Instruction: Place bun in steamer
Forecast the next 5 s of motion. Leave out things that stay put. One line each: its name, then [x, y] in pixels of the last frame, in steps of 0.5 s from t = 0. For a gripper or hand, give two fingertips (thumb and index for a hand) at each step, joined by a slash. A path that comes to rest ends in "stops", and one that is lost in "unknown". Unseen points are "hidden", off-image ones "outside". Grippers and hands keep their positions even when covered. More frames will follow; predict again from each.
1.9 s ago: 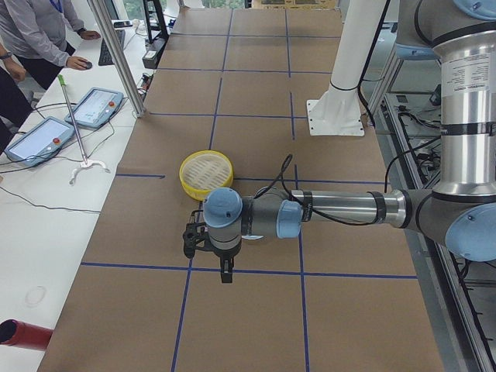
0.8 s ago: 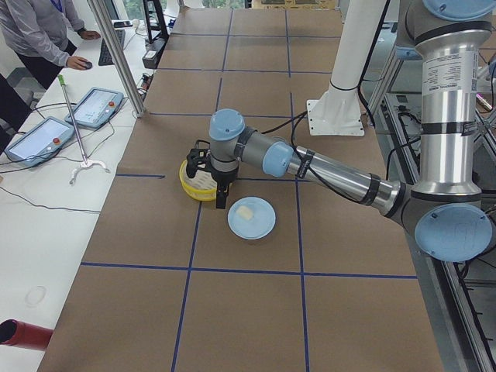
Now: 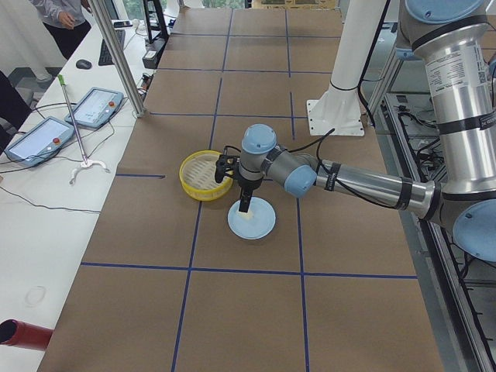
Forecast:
black robot gripper: [243, 212]/[244, 205] [242, 206]/[243, 200] [237, 209]/[239, 202] [236, 214]/[239, 207] [237, 221]/[241, 212] [237, 223]/[242, 214] [238, 223]/[242, 214] [238, 223]/[243, 213] [239, 222]/[243, 214] [240, 219]/[243, 213] [241, 216]/[244, 211]
hand of person in grey on the left: [73, 18]/[73, 24] outside [117, 13]/[115, 19] outside outside outside outside outside outside outside outside

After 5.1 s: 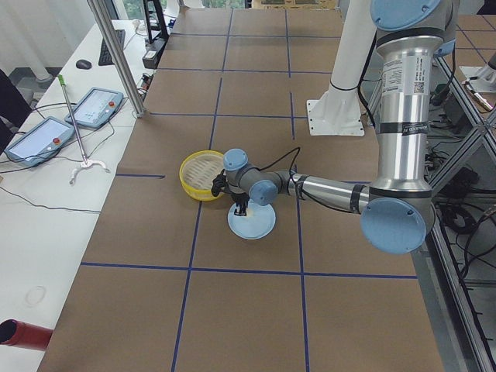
pale cream bun: [247, 210] [250, 205] [235, 185] [213, 161] [208, 147] [209, 153] [211, 162] [211, 165] [210, 168] [209, 170] hidden
black robot gripper: [241, 215]/[244, 210] [243, 210]/[246, 205] [229, 191]/[231, 185] [209, 166]/[211, 160] [202, 150]/[205, 145] [204, 156]/[207, 151] [207, 166]/[209, 161] [204, 167]/[207, 161] [201, 168]/[205, 161] [199, 169]/[202, 161] [196, 207]/[200, 198]
hand of person in black on the right: outside outside outside [37, 57]/[42, 59] [40, 52]/[45, 54] outside outside outside outside [29, 66]/[36, 67] [41, 66]/[48, 66]

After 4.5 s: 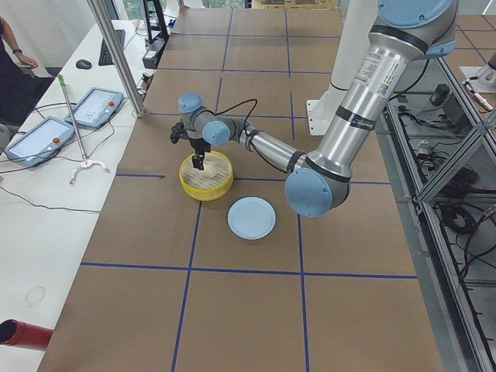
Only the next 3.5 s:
black robot gripper: [198, 169]/[202, 161] [196, 210]/[200, 202] [194, 251]/[198, 243] [202, 276]/[205, 267] [218, 285]/[220, 277] [225, 289]/[226, 281] stops
hand of person in black on the right: [29, 66]/[36, 67] [42, 66]/[49, 65] [55, 65]/[61, 64] [61, 65]/[67, 64] [60, 65]/[67, 64] [58, 68]/[64, 67] [55, 73]/[61, 73] outside

